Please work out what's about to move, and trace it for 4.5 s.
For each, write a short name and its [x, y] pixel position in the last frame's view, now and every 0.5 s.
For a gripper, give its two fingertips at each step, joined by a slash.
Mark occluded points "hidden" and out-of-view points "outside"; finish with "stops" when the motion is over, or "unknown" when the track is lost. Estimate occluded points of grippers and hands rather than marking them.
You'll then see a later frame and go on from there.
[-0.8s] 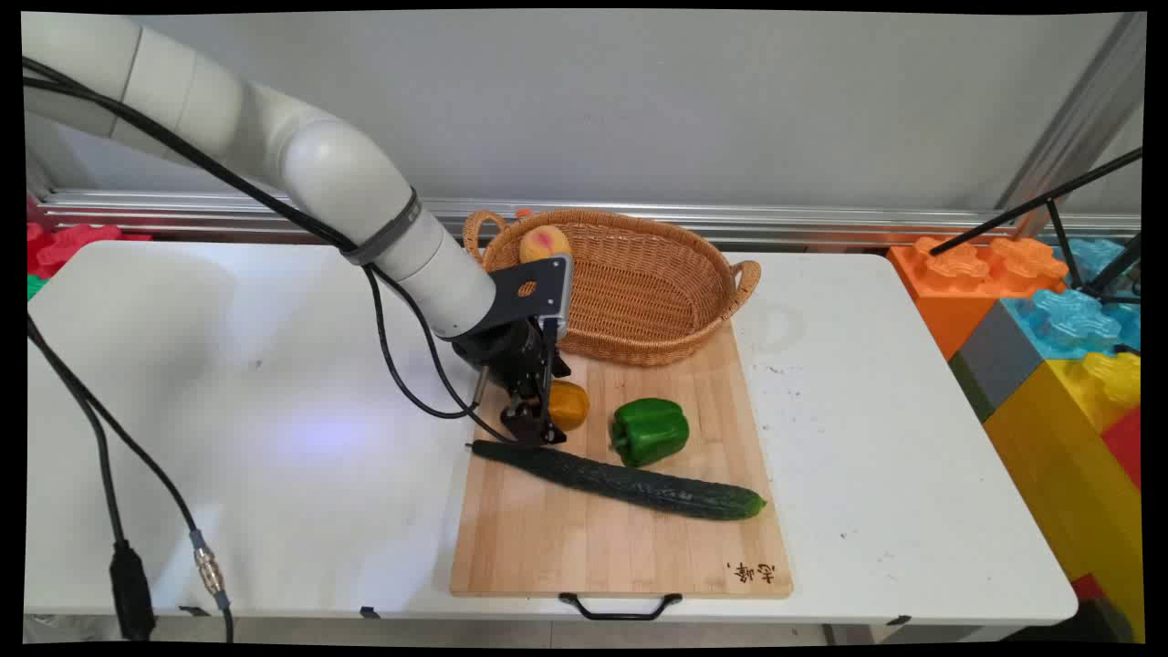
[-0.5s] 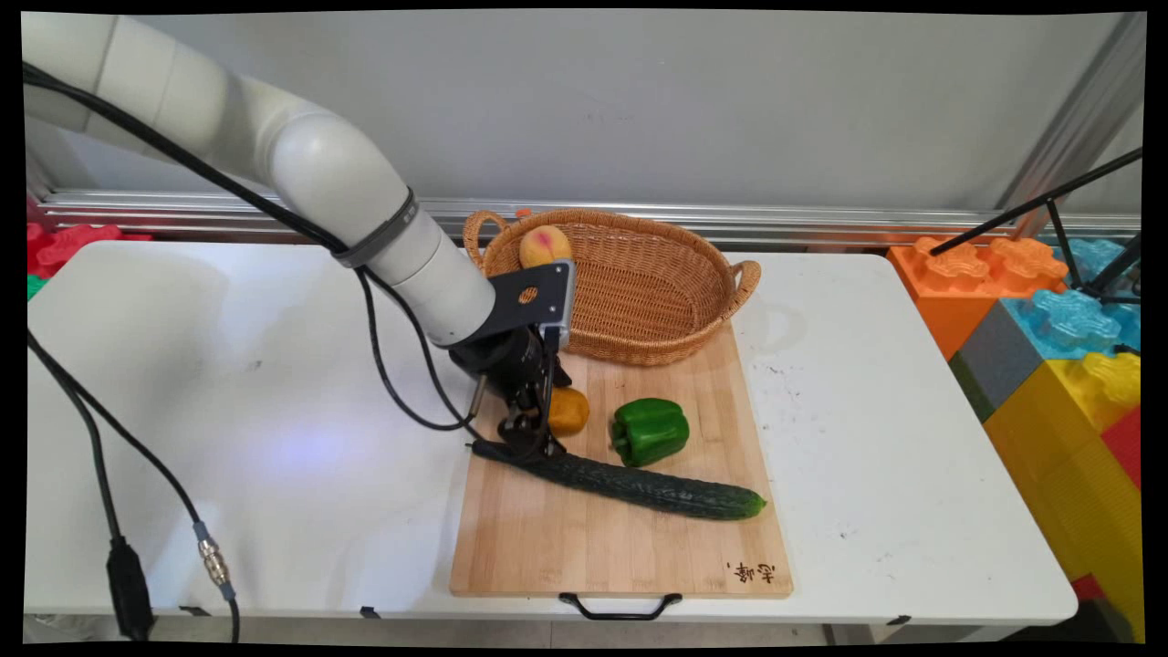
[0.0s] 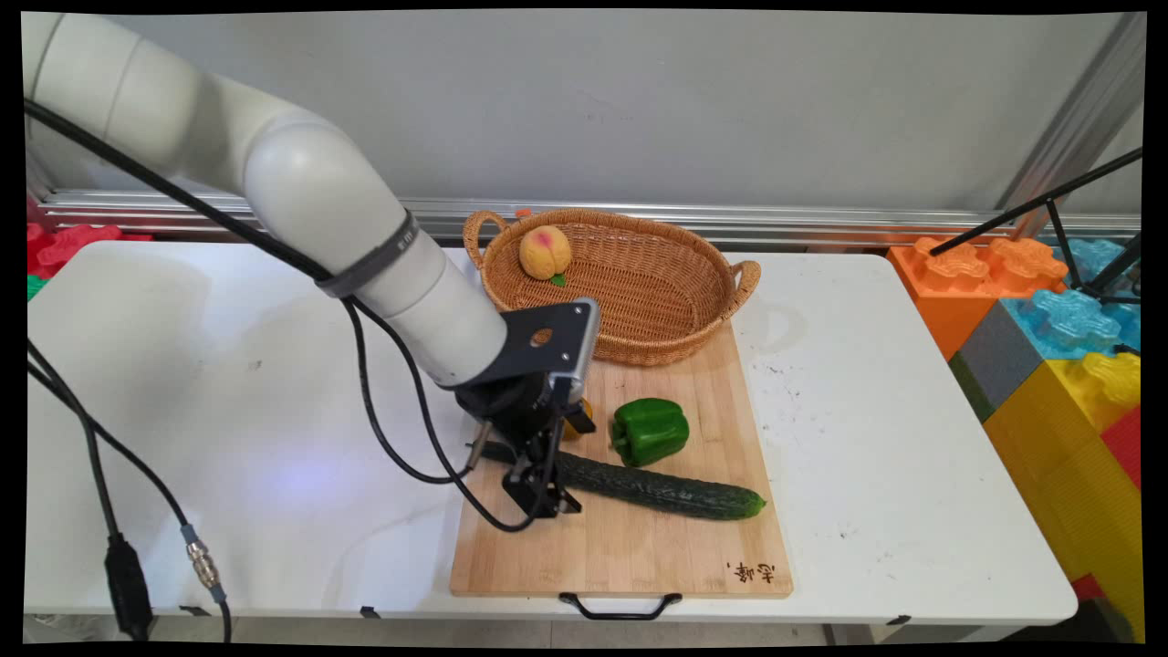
long green cucumber: [620, 484] [620, 484] [620, 484] [619, 493] [630, 453] [645, 402] [642, 337] [620, 280] [615, 259] [615, 250]
robot gripper: [579, 509]/[591, 431] [597, 520]/[605, 441] [599, 523]/[606, 447] [593, 512]/[597, 466] [602, 468]/[605, 431] [616, 417]/[618, 382] [618, 353]/[618, 321] [607, 297]/[603, 269] [605, 276]/[599, 250] [606, 266]/[599, 241]

